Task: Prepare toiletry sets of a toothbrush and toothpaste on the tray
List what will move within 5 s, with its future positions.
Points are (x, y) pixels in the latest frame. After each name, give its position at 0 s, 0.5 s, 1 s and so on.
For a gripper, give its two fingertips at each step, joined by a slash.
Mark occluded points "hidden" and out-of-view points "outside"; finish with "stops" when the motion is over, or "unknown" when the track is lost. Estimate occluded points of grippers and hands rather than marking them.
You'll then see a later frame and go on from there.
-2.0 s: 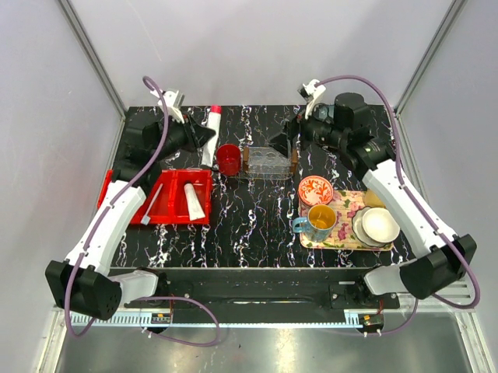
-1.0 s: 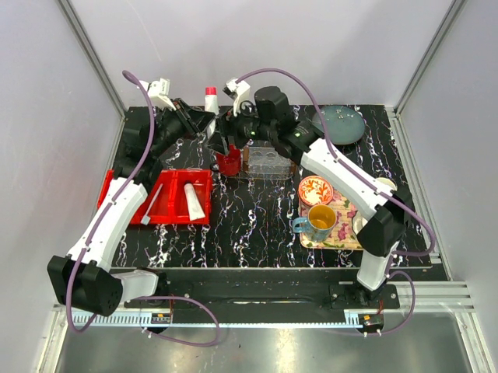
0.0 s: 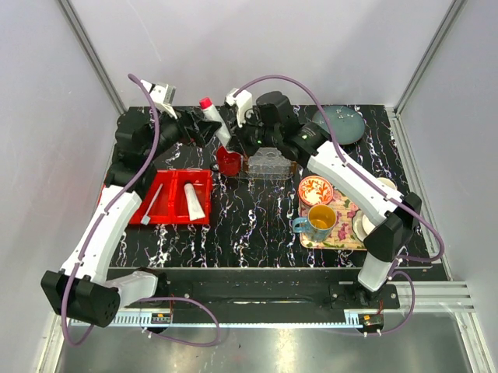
white toothpaste tube with red cap: (218, 126) (227, 144) (231, 151) (234, 157) (237, 160) (239, 162) (241, 165) (243, 163) (243, 132) stops
robot's left gripper: (199, 115)/(219, 122) (177, 108)/(202, 130) (194, 123)/(206, 158) (213, 127)/(214, 161) (223, 136)/(218, 165) (227, 141)/(222, 160) (227, 152)/(224, 162) (222, 156)/(223, 165) (225, 143)/(231, 149) (228, 142)/(235, 147) (230, 143)/(236, 148)
robot's right gripper: (226, 148)/(226, 148) (240, 166)/(240, 166) (251, 171)/(251, 171) (247, 176)/(247, 176) (245, 178)/(245, 178) (245, 178)/(245, 178) (249, 184)/(250, 182) (267, 161)/(275, 151) (266, 141)/(276, 130) (257, 130)/(267, 120) (251, 129)/(260, 121)

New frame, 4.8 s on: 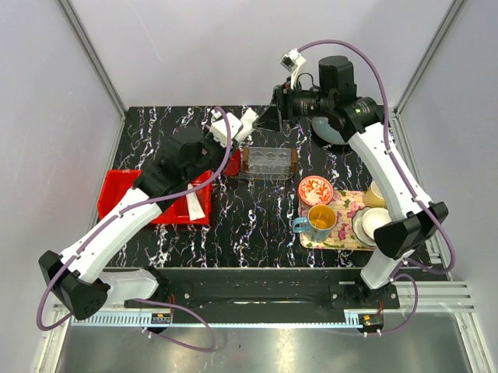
white toothpaste tube with red cap: (241, 130) (242, 131) (243, 131) (254, 122) (267, 124) (271, 126) (272, 134) (272, 140) stops
robot's left gripper: (229, 143)/(236, 148) (232, 144)/(238, 149) (232, 144)/(240, 150) (222, 134)/(243, 152) (205, 138)/(226, 155) (194, 145)/(215, 161) stops
robot's right gripper: (252, 127)/(262, 119) (246, 133)/(252, 127) (248, 131)/(248, 131) (259, 120)/(259, 120) (269, 120)/(269, 120) (271, 123)/(271, 123) (273, 134)/(273, 134) stops

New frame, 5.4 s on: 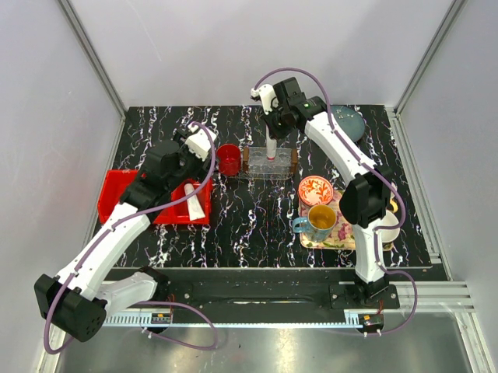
white toothpaste tube with red cap: (271, 141) (271, 143) (271, 146) (271, 148) stops
robot's left gripper: (192, 147)/(213, 163) (192, 149)/(213, 164) (192, 149)/(213, 164) (192, 149)/(213, 164) (192, 149)/(212, 164) (191, 149)/(212, 164) (188, 156)/(207, 172) (176, 176)/(187, 197) (188, 187)/(186, 209) (192, 185)/(186, 206) (197, 188)/(189, 208)
robot's right gripper: (270, 137)/(270, 137) (270, 139)/(270, 139) (270, 140)/(270, 140) (270, 144)/(270, 144) (270, 145)/(270, 145) (268, 147)/(272, 143) (265, 144)/(278, 134) (271, 132)/(286, 120) (275, 145)/(290, 133) (276, 149)/(291, 137) (276, 150)/(291, 139)

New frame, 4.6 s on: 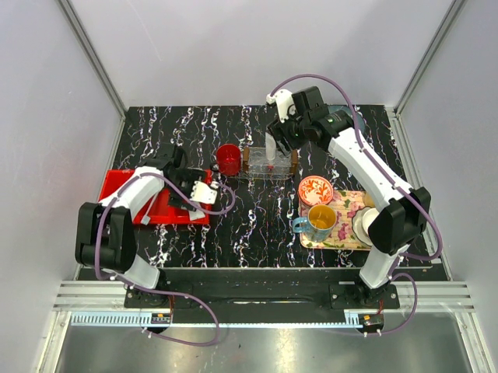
white toothpaste tube with dark cap: (193, 201) (193, 201) (193, 200) (196, 197) (198, 194) (198, 188) (203, 171) (215, 166) (225, 167) stops
robot's left gripper: (193, 185)/(187, 206) (198, 189)/(190, 209) (198, 191)/(191, 208) (198, 192)/(195, 203) (198, 195)/(197, 200) (196, 191)/(195, 195) (199, 176)/(200, 180) (211, 168)/(212, 171) (223, 174)/(224, 177) (225, 172)/(227, 175) (226, 171)/(227, 174)
robot's right gripper: (276, 150)/(291, 138) (276, 151)/(291, 139) (277, 153)/(291, 141) (278, 153)/(292, 142) (278, 153)/(293, 141) (278, 153)/(292, 141) (264, 147)/(277, 135) (246, 149)/(254, 136) (233, 161)/(241, 148) (233, 164)/(240, 153) (234, 162)/(239, 153)

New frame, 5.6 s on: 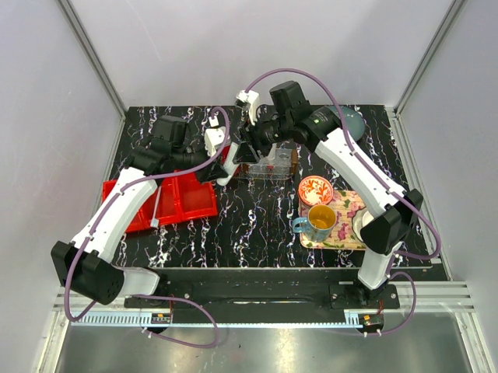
white toothpaste tube with dark cap: (230, 165) (230, 165) (237, 160) (257, 142) (283, 125) (293, 128) (290, 134) (287, 138) (285, 141) stops
robot's left gripper: (227, 172)/(228, 175) (228, 173)/(229, 175) (225, 163)/(233, 180) (220, 165)/(229, 184) (214, 164)/(225, 183) (211, 167)/(221, 185) (209, 167)/(220, 185) stops
robot's right gripper: (232, 164)/(238, 155) (233, 161)/(234, 161) (238, 157)/(238, 157) (257, 137)/(257, 137) (287, 121)/(287, 121) (293, 125)/(293, 125) (290, 129)/(290, 129) (287, 132)/(287, 132) (286, 136)/(286, 136) stops

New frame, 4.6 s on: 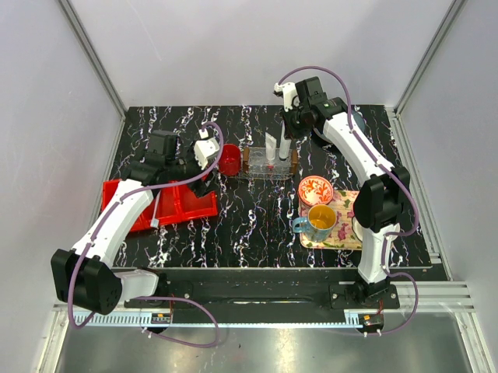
robot's left gripper: (209, 170)/(219, 187) (208, 170)/(218, 187) (208, 170)/(218, 188) (208, 171)/(218, 188) (208, 171)/(218, 188) (208, 171)/(218, 188) (207, 171)/(217, 188) (181, 174)/(195, 189) (154, 186)/(171, 196) (149, 199)/(162, 205) (152, 204)/(161, 209)
robot's right gripper: (286, 137)/(286, 137) (286, 138)/(286, 138) (285, 139)/(285, 139) (285, 141)/(285, 141) (285, 144)/(286, 144) (283, 145)/(287, 143) (280, 148)/(291, 141) (283, 130)/(298, 121) (287, 129)/(303, 120) (286, 134)/(301, 124) (286, 136)/(301, 127)

